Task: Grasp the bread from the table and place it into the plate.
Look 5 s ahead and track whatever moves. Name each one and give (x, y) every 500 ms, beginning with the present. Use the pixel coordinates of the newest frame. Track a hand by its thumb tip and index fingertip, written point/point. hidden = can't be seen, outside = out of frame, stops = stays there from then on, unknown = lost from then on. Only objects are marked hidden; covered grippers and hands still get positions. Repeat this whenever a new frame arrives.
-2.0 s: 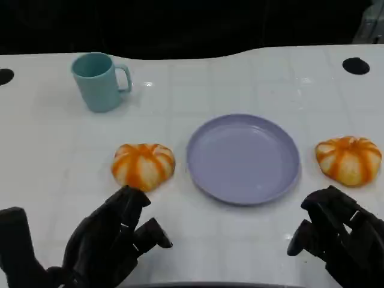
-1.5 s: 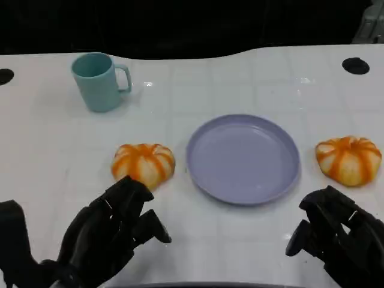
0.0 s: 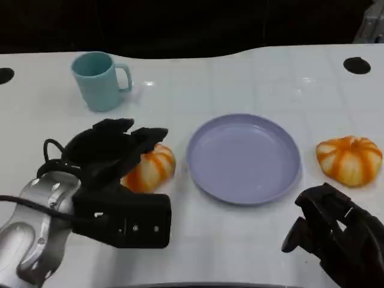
orange-striped ring bread: (143, 167) (143, 167) (144, 167) (145, 166) (147, 163) (147, 153) (147, 138) (160, 110) (214, 100) (245, 112) (242, 139)
left robot hand: (142, 184)/(165, 132) (142, 183)/(162, 137) (142, 182)/(159, 142) (141, 180)/(158, 147) (139, 178)/(156, 148) (139, 172)/(153, 141) (139, 161)/(151, 126) (151, 133)/(161, 98) (202, 122)/(216, 86) (231, 131)/(248, 96) (227, 157)/(245, 125)
right robot hand: (284, 250)/(297, 202) (286, 252)/(298, 204) (286, 254)/(298, 205) (287, 254)/(299, 206) (288, 255)/(300, 207) (289, 256)/(302, 208) (291, 256)/(304, 208) (290, 255)/(303, 207) (286, 257)/(299, 209) stops

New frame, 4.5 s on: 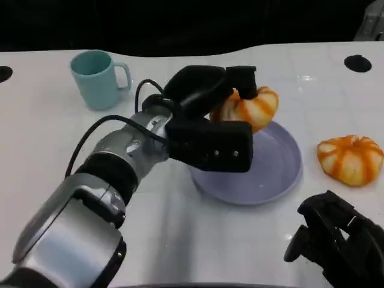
orange-striped ring bread: (245, 112) (242, 139) (248, 150) (254, 162) (250, 162) (246, 161) stops
left robot hand: (231, 131)/(248, 96) (227, 157)/(245, 125) (231, 162)/(254, 125) (236, 168)/(262, 125) (239, 155)/(259, 109) (243, 142)/(256, 93) (228, 136)/(239, 93) (199, 155)/(197, 114) (177, 192)/(160, 149) (172, 221)/(151, 177) (172, 240)/(152, 195)

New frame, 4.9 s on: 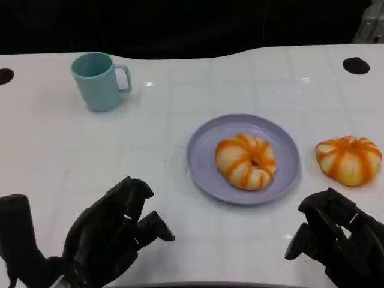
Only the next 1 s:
left robot hand: (173, 239)/(152, 194) (171, 242)/(151, 197) (170, 248)/(152, 202)

